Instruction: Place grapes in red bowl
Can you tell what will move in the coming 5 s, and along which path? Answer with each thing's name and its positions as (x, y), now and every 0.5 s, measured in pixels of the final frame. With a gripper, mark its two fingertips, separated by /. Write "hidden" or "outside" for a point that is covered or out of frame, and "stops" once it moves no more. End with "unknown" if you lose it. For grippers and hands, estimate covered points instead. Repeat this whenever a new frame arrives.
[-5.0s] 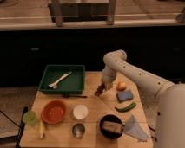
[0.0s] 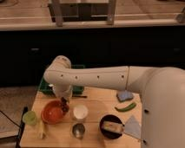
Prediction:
bunch of dark grapes: (64, 106) (63, 106) (61, 107) (60, 107) (58, 107) (57, 108) (55, 108) (54, 109) (53, 109) (51, 110) (50, 110)
robot's right gripper: (64, 104)/(63, 104) (61, 105)/(60, 105) (59, 106)/(57, 106) (56, 106)/(55, 106) (55, 107)/(53, 107) (53, 107)/(52, 107) (53, 108)/(51, 107) (52, 108)/(50, 108) (51, 108)/(50, 108) stops

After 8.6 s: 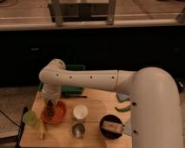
bunch of dark grapes: (50, 109) (51, 109) (51, 109) (51, 110) (52, 111) stops
robot's right gripper: (49, 108)/(48, 108) (50, 109)/(48, 108) (50, 109)/(48, 109) (57, 110)/(41, 108) (61, 110)/(38, 108) stops

